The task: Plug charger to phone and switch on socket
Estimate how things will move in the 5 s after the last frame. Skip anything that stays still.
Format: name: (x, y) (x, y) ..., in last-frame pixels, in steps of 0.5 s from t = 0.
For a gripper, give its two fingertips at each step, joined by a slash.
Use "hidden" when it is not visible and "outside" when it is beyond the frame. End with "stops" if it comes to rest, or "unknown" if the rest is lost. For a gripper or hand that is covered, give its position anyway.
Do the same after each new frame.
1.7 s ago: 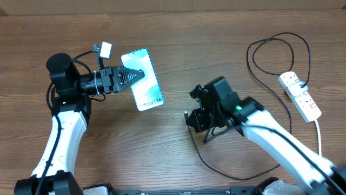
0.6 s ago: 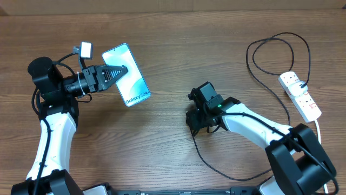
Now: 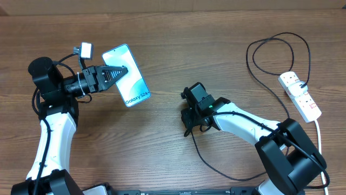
Galaxy smartphone: (126, 75) (126, 75) (135, 72) (145, 69) (154, 70) (163, 74) (171, 79) (179, 85) stops
robot's left gripper: (126, 70)/(126, 70) (126, 70)/(126, 70) (140, 73)/(140, 73) (147, 65)/(147, 65) (150, 64)/(150, 64) (172, 72)/(172, 72) (180, 78)/(180, 78) stops
robot's right gripper: (185, 120)/(191, 118) (190, 120)/(190, 120) (180, 122)/(180, 122) (172, 133)/(172, 132) (203, 137)/(203, 137) (195, 132)/(195, 132) (187, 132)/(187, 132) (185, 129)/(185, 129) (185, 124)/(185, 124) stops

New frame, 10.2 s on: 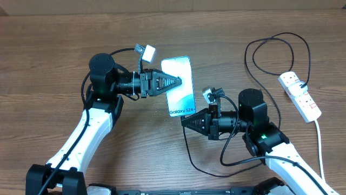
robot's right gripper: (183, 122)/(183, 122) (183, 124)/(183, 124) (183, 126)/(183, 126) (185, 131)/(185, 131) (185, 132)/(185, 132) (183, 127)/(183, 127) (183, 125)/(183, 125) stops

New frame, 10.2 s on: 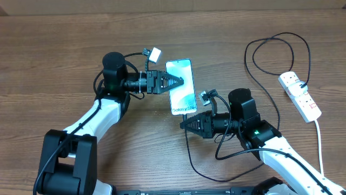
robot's left gripper: (183, 82)/(183, 82) (182, 85)/(182, 85) (184, 87)/(184, 87) (183, 91)/(183, 91) (183, 92)/(183, 92) (176, 93)/(176, 93) (184, 96)/(183, 96) (184, 95)/(184, 95) (180, 92)/(180, 92) (180, 85)/(180, 85) (180, 86)/(180, 86)
robot's right gripper: (182, 124)/(182, 124) (181, 125)/(181, 125) (182, 127)/(182, 127) (182, 126)/(182, 126) (183, 126)/(183, 125) (182, 121)/(187, 119) (197, 112)/(207, 102) (211, 116)/(228, 107) (199, 129)/(208, 122) (185, 130)/(200, 121) (185, 120)/(197, 114)

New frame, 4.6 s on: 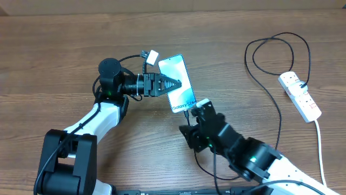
Galaxy smartphone: (177, 83) (177, 85) (177, 86) (177, 86) (177, 86) (177, 86) (177, 85) (180, 84) (183, 84) (180, 97) (173, 106)
robot's left gripper: (180, 85)/(180, 85) (180, 86)/(180, 86) (180, 88)/(180, 88) (180, 88)/(180, 88) (179, 88)/(179, 88) (181, 88)/(181, 88) (182, 88)/(182, 88) (183, 86)/(183, 86) (188, 82)/(188, 82) (179, 97)/(180, 97) (172, 109)/(173, 109)
robot's right gripper: (183, 127)/(197, 119) (185, 119)/(197, 113) (182, 123)/(193, 118) (185, 123)/(187, 122) (183, 122)/(183, 122) (183, 122)/(183, 122) (184, 121)/(184, 121) (179, 123)/(187, 119) (198, 121)/(228, 112) (211, 126)/(242, 123) (208, 127)/(238, 125)

